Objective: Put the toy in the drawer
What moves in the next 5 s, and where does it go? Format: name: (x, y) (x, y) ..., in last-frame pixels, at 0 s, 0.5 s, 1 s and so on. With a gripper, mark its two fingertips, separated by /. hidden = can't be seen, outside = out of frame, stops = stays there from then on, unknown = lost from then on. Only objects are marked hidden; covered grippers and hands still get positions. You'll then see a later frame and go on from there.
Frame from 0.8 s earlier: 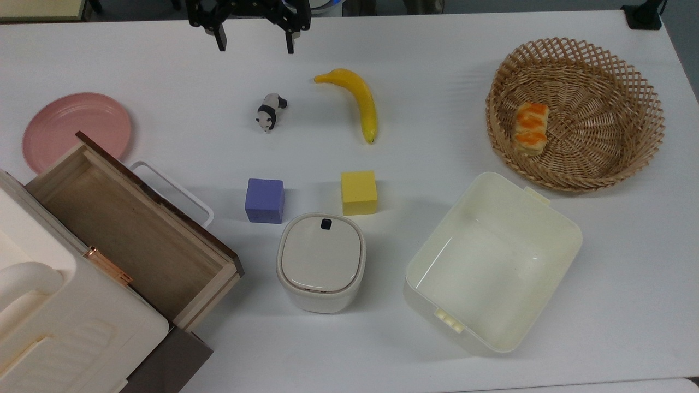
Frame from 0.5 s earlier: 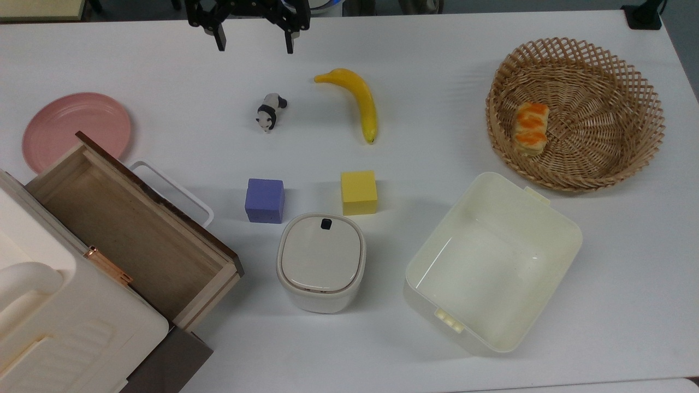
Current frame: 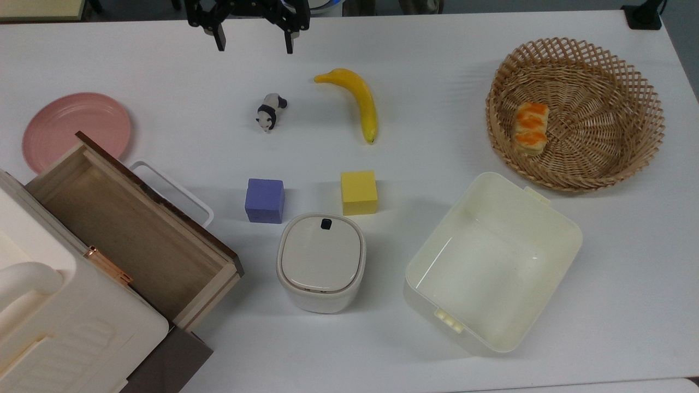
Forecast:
gripper: (225, 47)/(287, 49) (225, 47)/(287, 49) (225, 47)/(287, 49) (228, 48)/(290, 50) (237, 53)/(299, 54) (244, 56)/(305, 57) (240, 55)/(301, 57) (242, 55)/(304, 56) (246, 60)/(305, 61) (245, 81)/(295, 83) (248, 98)/(288, 99)

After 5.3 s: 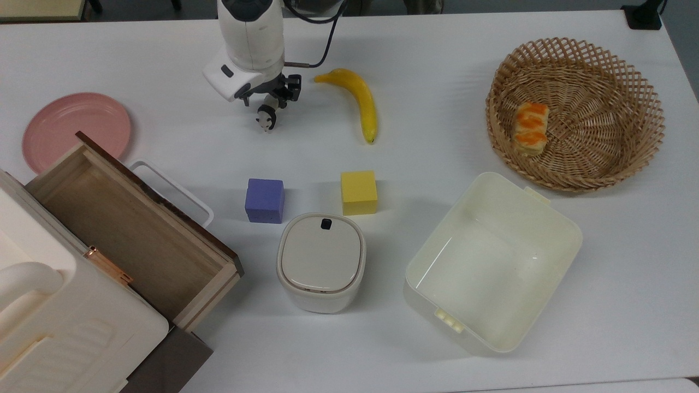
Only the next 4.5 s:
black and white toy panda: (270, 111) (263, 111) (246, 126) (198, 170) (151, 215) (133, 234) (131, 247) stops
gripper: (248, 102)/(283, 104) (258, 105)/(274, 106) (241, 108)/(260, 110) (192, 151)/(214, 155) (121, 214)/(143, 220) (120, 228)/(141, 234) (113, 225)/(148, 235) (128, 175)/(190, 190) (235, 72)/(298, 78) (255, 66)/(315, 70)

